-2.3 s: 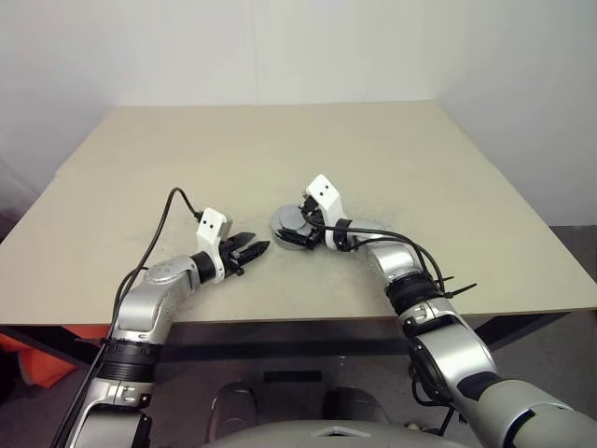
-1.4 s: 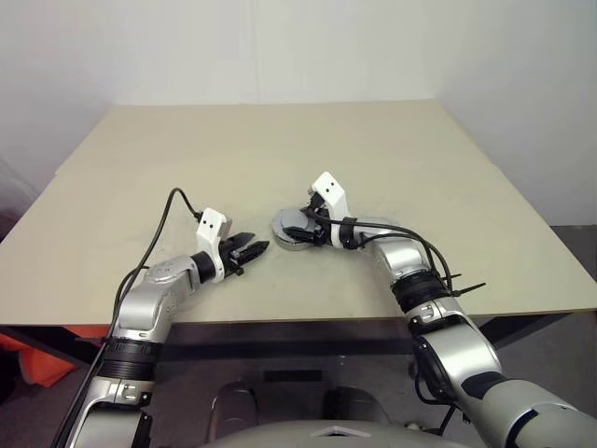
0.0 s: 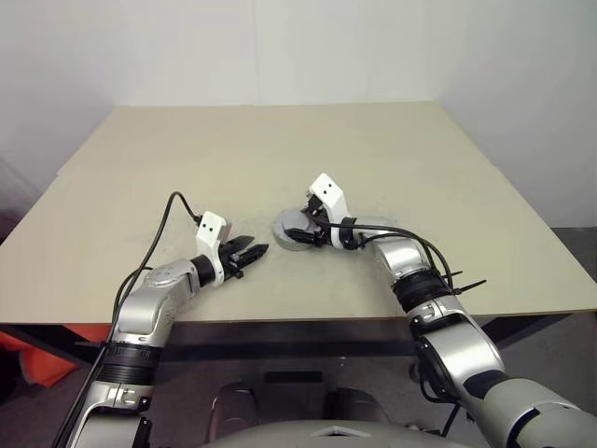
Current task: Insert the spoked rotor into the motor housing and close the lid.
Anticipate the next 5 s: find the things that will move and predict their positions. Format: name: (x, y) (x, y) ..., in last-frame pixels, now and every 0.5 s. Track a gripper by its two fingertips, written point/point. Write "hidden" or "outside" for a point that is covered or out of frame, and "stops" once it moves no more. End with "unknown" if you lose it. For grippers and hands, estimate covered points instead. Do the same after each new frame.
round grey lid: (296, 225) (296, 225) (297, 226) (299, 226) (301, 226) (304, 227) (305, 228) (304, 228) (297, 226) (294, 220) (286, 210)
round grey motor housing: (296, 231) (296, 231) (297, 231) (299, 231) (301, 232) (304, 233) (305, 233) (304, 233) (298, 231) (295, 226) (289, 217)
left gripper: (269, 245)/(255, 237) (271, 232)/(261, 229) (274, 216)/(269, 219) (279, 218)/(276, 223) (279, 222)/(277, 227) (282, 224)/(279, 229) (285, 226)/(282, 230) (284, 227)/(281, 231) (278, 228)/(275, 233) stops
right gripper: (285, 231)/(301, 211) (285, 231)/(302, 211) (286, 231)/(303, 211) (287, 232)/(304, 211) (290, 232)/(308, 211) (299, 222)/(321, 205) (314, 217)/(335, 212) (321, 226)/(336, 239) (299, 220)/(315, 238) (294, 212)/(309, 231) (293, 208)/(302, 224)

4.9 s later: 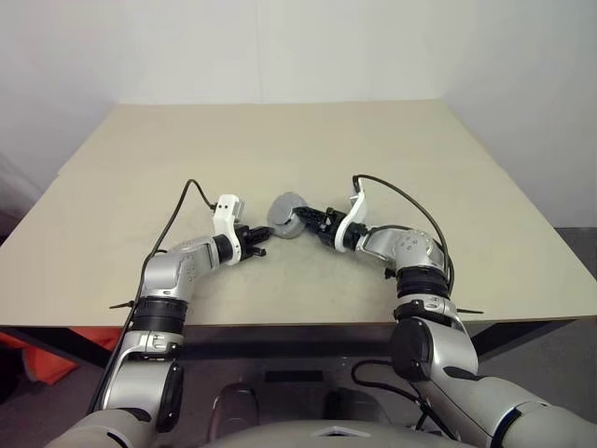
round grey lid: (286, 211) (285, 208) (281, 198) (276, 185) (278, 164) (267, 164) (255, 172) (250, 180) (246, 188) (199, 202) (167, 212)
round grey motor housing: (289, 217) (287, 215) (283, 204) (278, 191) (279, 171) (268, 171) (256, 178) (251, 185) (247, 192) (200, 207) (168, 217)
left gripper: (273, 229)/(271, 233) (275, 227)/(272, 231) (266, 220)/(263, 224) (254, 211)/(251, 216) (238, 206)/(235, 213) (236, 186)/(236, 205) (246, 160)/(249, 190) (246, 169)/(247, 196) (246, 178)/(244, 201) (197, 190)/(199, 212) (145, 189)/(154, 217)
right gripper: (293, 209)/(302, 225) (292, 204)/(300, 220) (290, 195)/(296, 211) (288, 183)/(291, 199) (292, 163)/(289, 181) (282, 161)/(282, 181) (269, 168)/(271, 189) (271, 163)/(277, 186) (274, 158)/(284, 183) (281, 161)/(290, 185) (282, 168)/(292, 190)

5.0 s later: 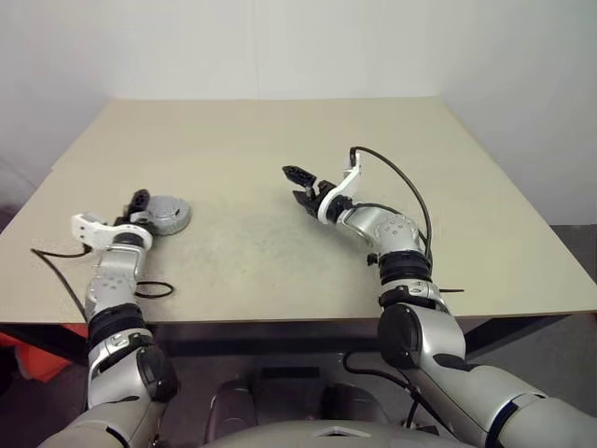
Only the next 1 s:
left gripper: (145, 189)/(154, 217) (156, 163)/(156, 181) (289, 215)/(265, 197)
right gripper: (282, 168)/(292, 190) (286, 171)/(292, 179) (341, 207)/(365, 192)

